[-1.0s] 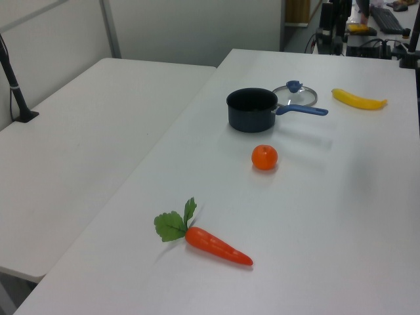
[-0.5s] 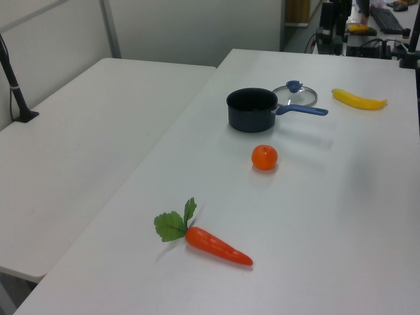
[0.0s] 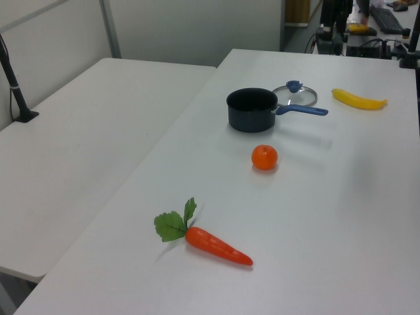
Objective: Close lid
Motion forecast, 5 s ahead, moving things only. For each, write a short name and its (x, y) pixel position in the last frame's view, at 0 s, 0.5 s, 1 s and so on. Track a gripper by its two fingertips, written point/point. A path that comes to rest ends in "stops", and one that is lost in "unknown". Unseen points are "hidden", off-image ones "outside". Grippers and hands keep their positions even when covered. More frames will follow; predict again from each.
glass pot lid with blue knob: (294, 95) (294, 95) (294, 95) (294, 95) (294, 95) (294, 95) (294, 95) (294, 95) (294, 95) (295, 94) (295, 85)
gripper: (340, 32)/(327, 40) (338, 22)/(322, 29) (341, 22)/(322, 27) (330, 55)/(310, 59) (319, 68)/(300, 73) (312, 73)/(293, 78) (308, 80)/(289, 85) (305, 82)/(286, 86) (305, 85)/(287, 89) (301, 87)/(289, 89) (300, 80)/(288, 82)

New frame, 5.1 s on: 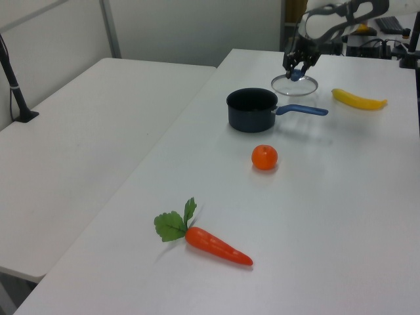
glass pot lid with blue knob: (295, 83) (290, 69) (275, 68) (263, 81) (257, 95) (254, 97) stops
gripper: (301, 76)/(288, 78) (302, 56)/(289, 57) (281, 59)/(268, 60) (270, 71)/(257, 74) (262, 86)/(249, 89) (260, 88)/(246, 91) (258, 85)/(244, 88) (258, 89)/(244, 92) (262, 89)/(242, 94) (270, 62)/(248, 66) (303, 48)/(283, 57)

